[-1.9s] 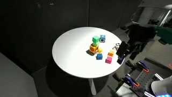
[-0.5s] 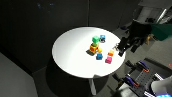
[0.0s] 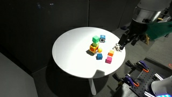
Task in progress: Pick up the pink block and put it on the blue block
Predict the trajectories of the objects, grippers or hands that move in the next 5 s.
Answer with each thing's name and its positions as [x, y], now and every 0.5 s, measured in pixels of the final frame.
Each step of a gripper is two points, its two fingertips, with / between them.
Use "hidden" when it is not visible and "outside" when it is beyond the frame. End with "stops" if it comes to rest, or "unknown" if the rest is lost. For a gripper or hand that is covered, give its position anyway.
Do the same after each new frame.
gripper: [133, 45]/[122, 49] [128, 40]/[118, 44] [121, 37]/[112, 40] [115, 38]/[107, 41] [113, 38]/[105, 41] [114, 40]/[106, 43] [114, 44]/[106, 47] [116, 47]/[109, 51] [117, 49]/[111, 53] [116, 51]/[112, 56] [116, 51]/[112, 56]

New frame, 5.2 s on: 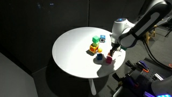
pink block: [109, 60] [109, 60] [109, 60] [109, 60] [109, 60] [109, 60] [109, 60] [110, 60] [110, 58] [109, 57] [108, 56]
gripper: [116, 51]/[112, 56] [115, 52]/[111, 58] [112, 53]/[109, 58] [111, 54]/[109, 60] [110, 55]/[109, 61] [110, 56]/[109, 62] [110, 57]/[109, 61] [110, 57]/[109, 61] [111, 56]/[109, 59] [110, 54]/[108, 57] [110, 53]/[106, 56]

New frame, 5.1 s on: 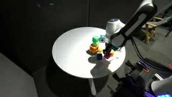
pink block: [108, 56] [106, 55] [104, 54] [102, 54] [100, 54] stops
gripper: [109, 53]/[106, 56] [108, 53]/[104, 55] [106, 52]/[102, 54] [104, 52]/[100, 54] [103, 52]/[99, 54] [104, 52]/[97, 54] [104, 52]/[97, 55] [105, 52]/[98, 55] [107, 50]/[100, 53] [111, 47]/[103, 50] [115, 44]/[107, 48]

